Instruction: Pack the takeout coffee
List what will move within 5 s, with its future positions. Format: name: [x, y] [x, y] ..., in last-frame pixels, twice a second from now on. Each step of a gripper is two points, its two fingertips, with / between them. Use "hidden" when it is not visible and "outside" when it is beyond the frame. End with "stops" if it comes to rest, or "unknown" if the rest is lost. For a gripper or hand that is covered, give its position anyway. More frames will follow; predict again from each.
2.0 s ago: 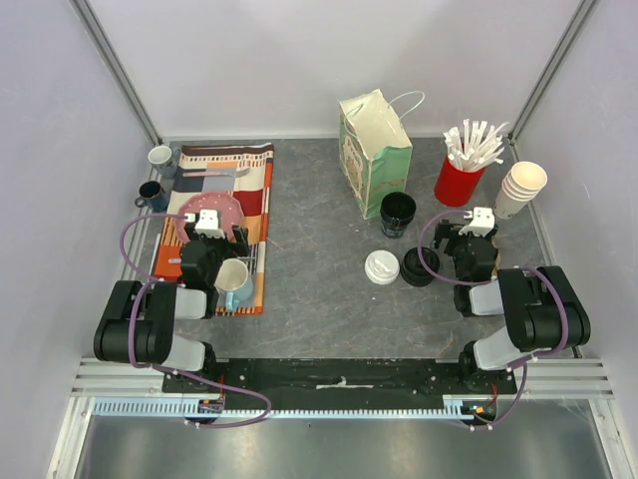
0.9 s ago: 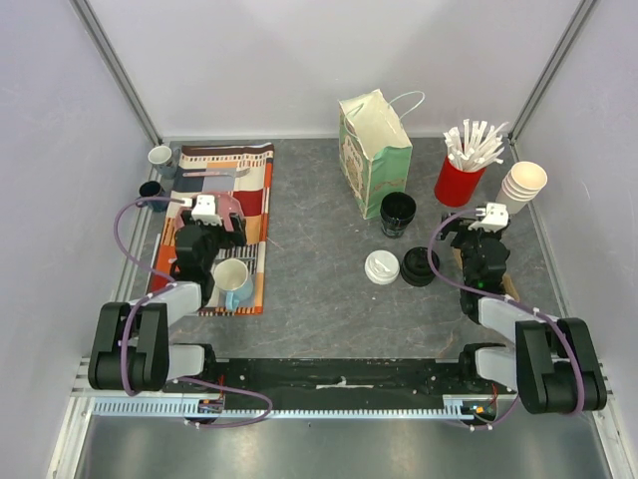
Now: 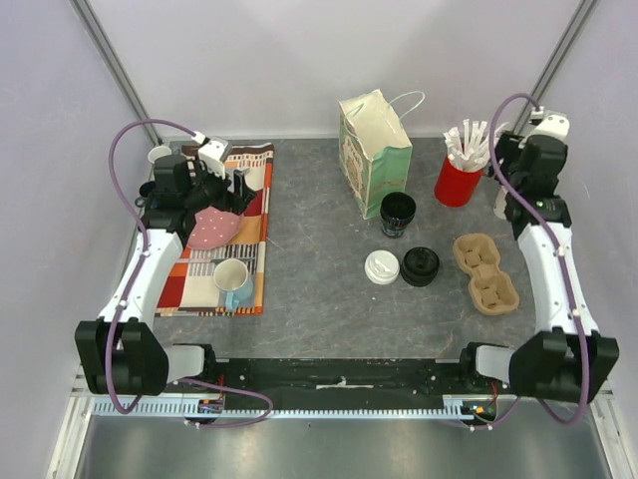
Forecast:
white paper cup: hidden hidden [522, 185] [522, 184] [523, 182] [518, 170] [497, 137] [476, 105] [362, 182] [306, 261] [310, 258]
robot's right gripper: [496, 158]/[527, 167] [508, 162]/[532, 165] [509, 171]/[524, 171] [511, 172]/[519, 172] [515, 171]/[515, 171] [518, 165]/[518, 165] [536, 147]/[536, 147] [546, 102]/[546, 102] [353, 176]/[353, 176] [297, 262]/[297, 262] [303, 265]/[303, 265]

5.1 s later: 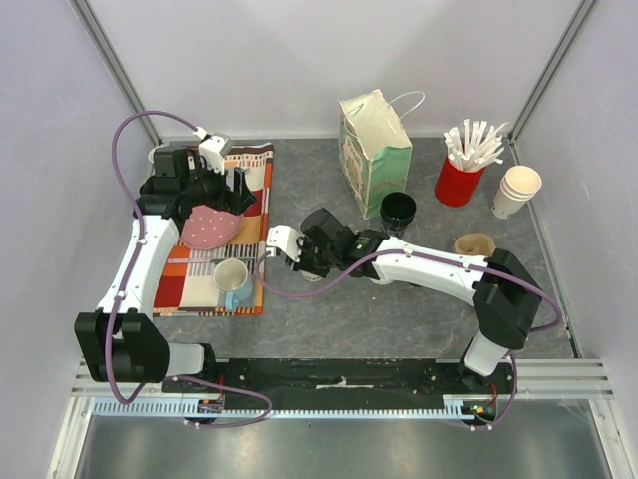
black paper cup: [398, 212] [398, 212] [398, 212] [398, 212] [398, 212] [398, 212] [398, 212] [398, 212] [397, 215] [390, 221] [374, 230]
stack of black cups: [397, 216] [397, 216] [397, 216] [397, 216] [397, 216] [397, 216] [397, 215] [397, 215] [395, 218] [387, 224] [370, 233]
robot's right gripper: [302, 267]/[303, 262] [301, 256]/[307, 234] [373, 200]/[388, 188] [377, 205]/[386, 200] [381, 211]/[389, 205] [381, 212]/[391, 206] [385, 210]/[387, 209] [385, 210]/[385, 210] [387, 209]/[387, 209] [389, 206]/[389, 206] [375, 213]/[375, 213]

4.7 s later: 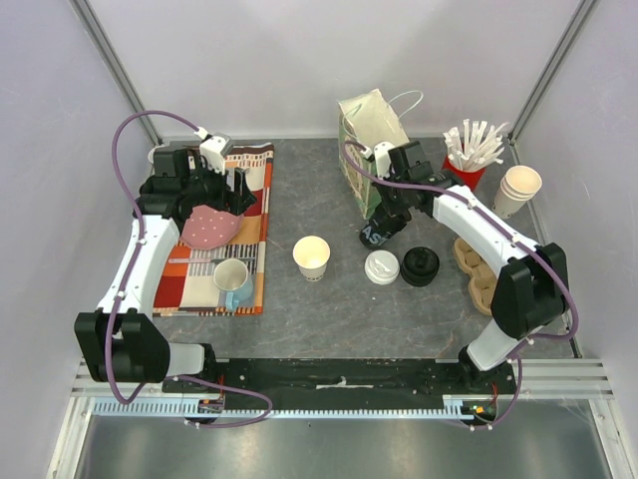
black paper cup: [387, 222] [367, 234] [362, 237] [360, 237] [358, 238] [357, 239] [357, 243] [358, 244] [360, 244] [364, 247] [368, 250]
stack of black cups: [384, 225] [363, 237] [358, 240] [356, 241] [354, 242] [353, 243] [353, 246] [354, 247] [355, 248] [359, 251] [361, 254]
robot's left gripper: [231, 189]/[255, 198] [232, 189]/[255, 199] [248, 193]/[268, 204] [275, 205]/[293, 220] [282, 210]/[297, 226] [301, 217]/[316, 236] [330, 221]/[348, 245] [340, 231]/[358, 256] [344, 232]/[361, 257] [342, 241]/[356, 267] [344, 250]/[355, 272]
robot's right gripper: [386, 207]/[386, 207] [371, 215]/[371, 215] [367, 217]/[367, 217] [364, 216]/[364, 216] [362, 219]/[362, 219] [360, 219]/[360, 219] [363, 222]/[363, 222] [369, 224]/[369, 224] [373, 224]/[373, 224] [379, 227]/[379, 227] [382, 227]/[382, 227]

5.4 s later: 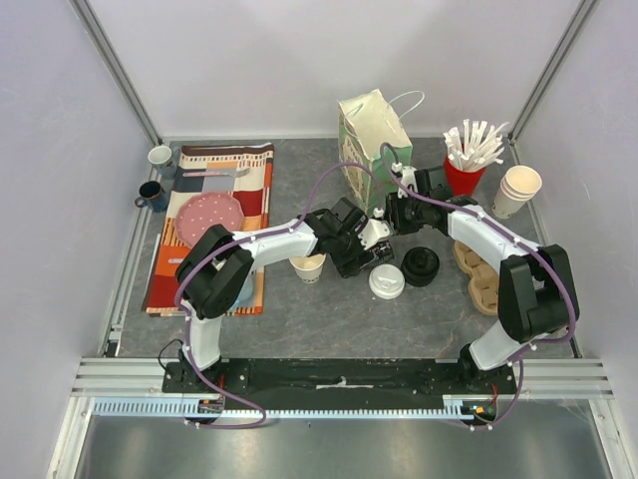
black paper cup: [370, 251] [375, 248] [385, 243] [412, 220] [417, 204] [379, 245] [346, 280] [338, 285] stops
stack of black cups: [363, 255] [363, 254] [364, 252] [362, 251] [364, 208] [299, 144] [279, 130] [284, 134] [294, 155] [304, 181] [308, 194]
robot's left gripper: [347, 252]/[357, 273] [348, 252]/[358, 273] [351, 248]/[361, 269] [351, 247]/[361, 268] [355, 203]/[368, 228] [271, 134]/[295, 152] [267, 136]/[290, 155] [272, 142]/[294, 161] [282, 152]/[301, 172] [296, 187]/[304, 212] [300, 194]/[305, 222]
robot's right gripper: [380, 232]/[389, 230] [380, 236]/[384, 236] [385, 230]/[385, 230] [409, 209]/[409, 209] [430, 187]/[430, 187] [371, 245]/[371, 245] [336, 295]/[336, 295] [330, 303]/[331, 296] [313, 295]/[323, 262] [344, 164]/[372, 147] [314, 185]/[330, 177]

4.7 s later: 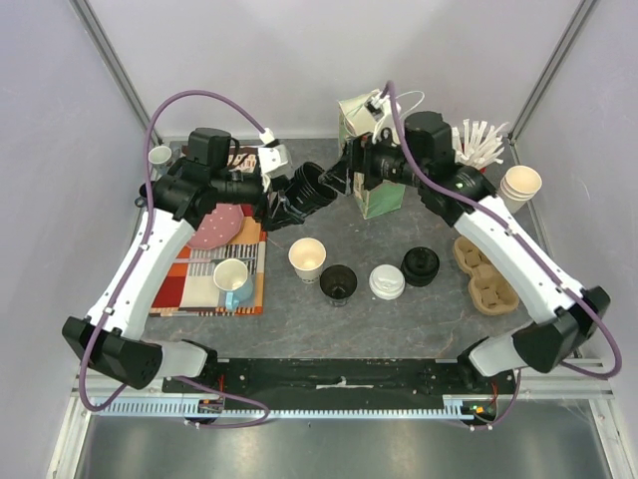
stack of black cups: [307, 193] [309, 196] [317, 197] [353, 186] [383, 196] [412, 206] [425, 211] stops
robot's left gripper: [298, 192]/[304, 219] [300, 193]/[306, 221] [304, 192]/[310, 219] [288, 172]/[304, 202] [276, 166]/[296, 195] [273, 167]/[293, 196] [273, 168]/[293, 196] [273, 168]/[293, 196] [272, 177]/[292, 205] [272, 198]/[290, 224] [271, 200]/[289, 225]
robot's right gripper: [321, 177]/[346, 165] [315, 187]/[320, 184] [328, 186]/[328, 186] [366, 177]/[366, 177] [424, 196]/[424, 196] [433, 207]/[433, 207] [444, 206]/[446, 206] [436, 204]/[454, 205] [424, 203]/[445, 199] [387, 270]/[395, 256] [375, 281]/[382, 272]

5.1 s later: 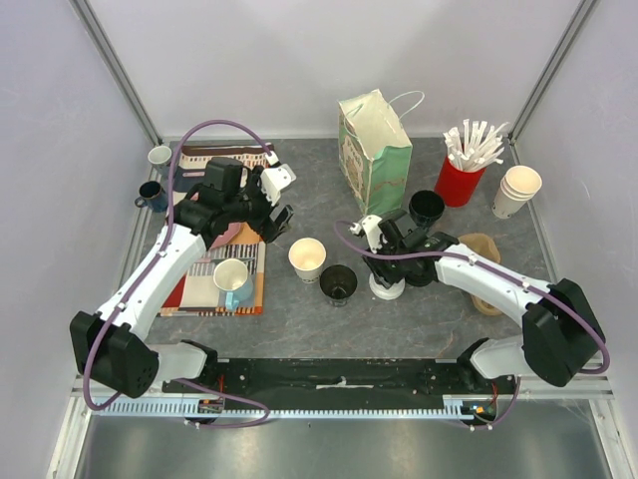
white cup lid: [387, 279] [387, 279] [387, 279] [386, 279] [385, 279] [383, 273] [366, 281] stops
robot's right gripper: [377, 281]/[385, 272] [372, 281]/[383, 274] [372, 281]/[380, 277] [374, 283]/[378, 281] [375, 280]/[377, 279] [376, 266]/[378, 265] [371, 254]/[371, 254] [369, 262]/[383, 256] [366, 263]/[380, 256] [359, 280]/[367, 266] [344, 274]/[357, 261]

